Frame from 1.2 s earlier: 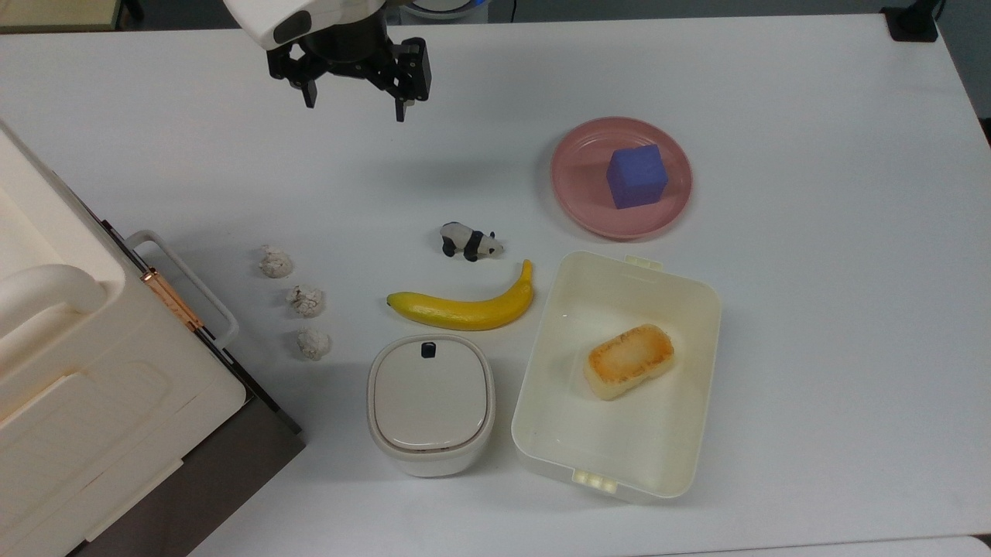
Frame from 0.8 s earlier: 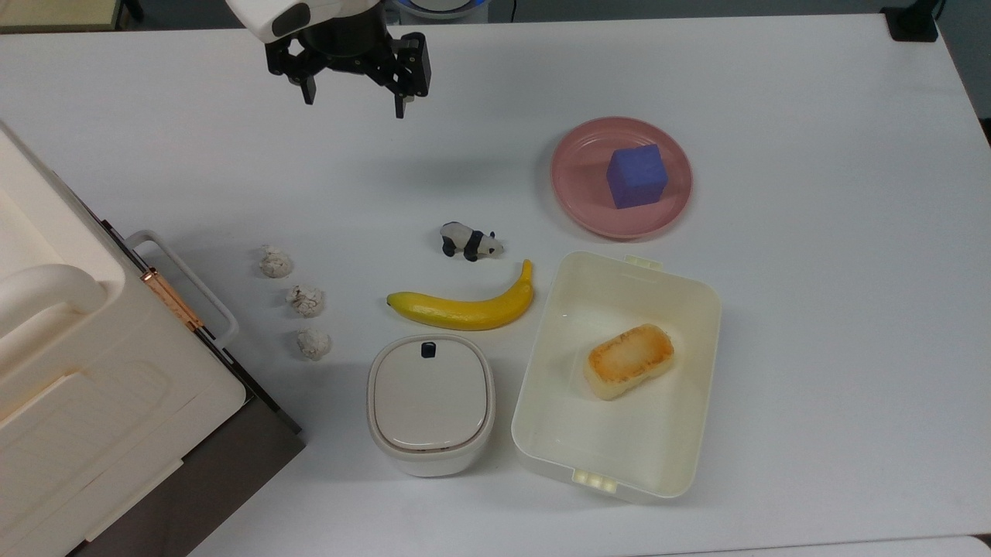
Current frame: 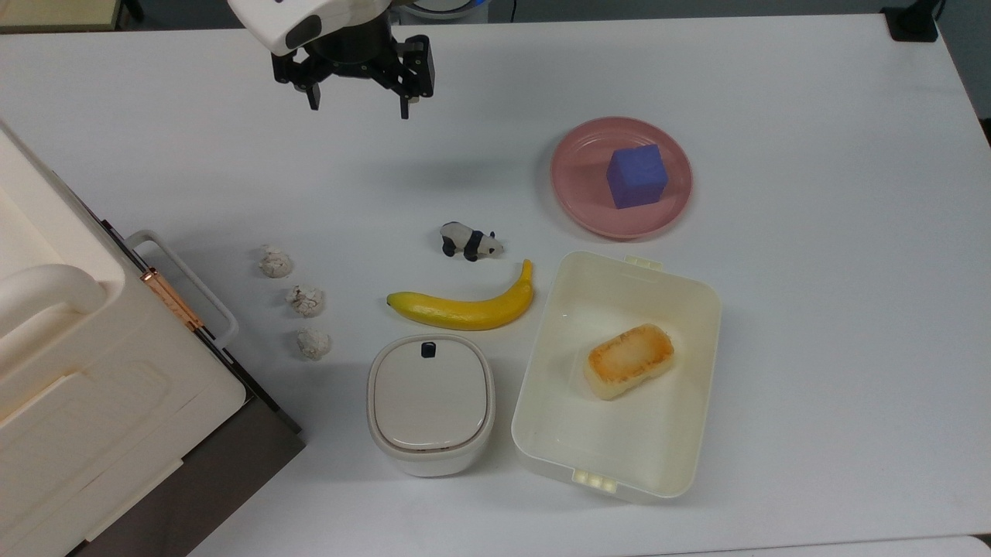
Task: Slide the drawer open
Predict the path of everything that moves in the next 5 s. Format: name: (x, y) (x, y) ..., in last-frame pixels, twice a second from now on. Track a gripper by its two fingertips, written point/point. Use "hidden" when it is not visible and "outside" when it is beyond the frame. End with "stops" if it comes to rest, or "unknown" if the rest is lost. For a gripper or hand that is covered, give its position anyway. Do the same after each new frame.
wooden drawer with white handle: (127, 334) (127, 334) (127, 334) (127, 334) (127, 334) (127, 334) (127, 334) (127, 334) (129, 332) (147, 318) (184, 293)
gripper: (320, 105)/(401, 112) (320, 105)/(401, 112) (320, 110)/(401, 107) (290, 120)/(365, 97) (262, 150)/(335, 131) (223, 249)/(291, 234) (191, 260)/(258, 247) (175, 276)/(238, 264) (177, 286)/(237, 274) (211, 278)/(267, 263) (250, 252)/(302, 234)

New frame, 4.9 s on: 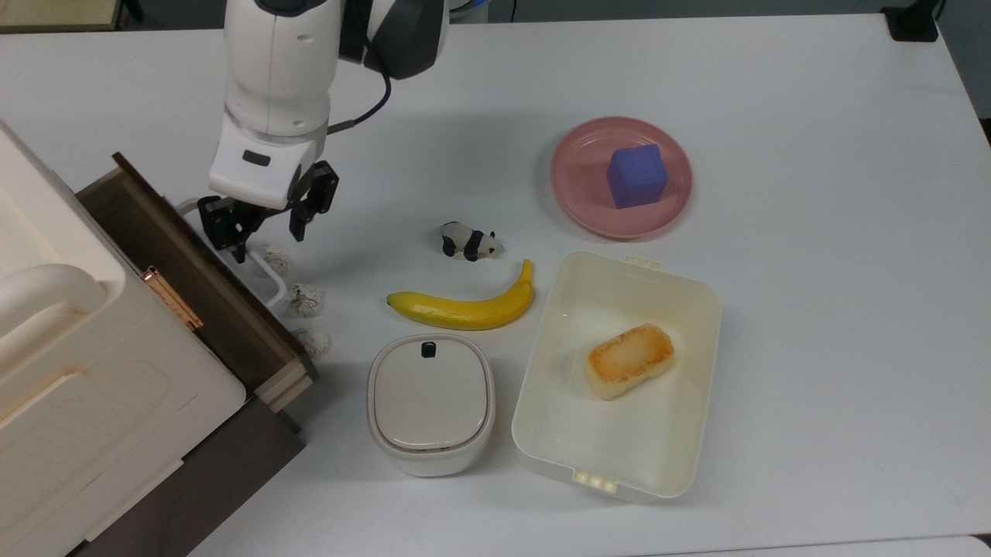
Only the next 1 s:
wooden drawer with white handle: (175, 299) (211, 275) (211, 275)
gripper: (240, 259)/(293, 241) (282, 220)/(333, 199) (325, 159)/(395, 133)

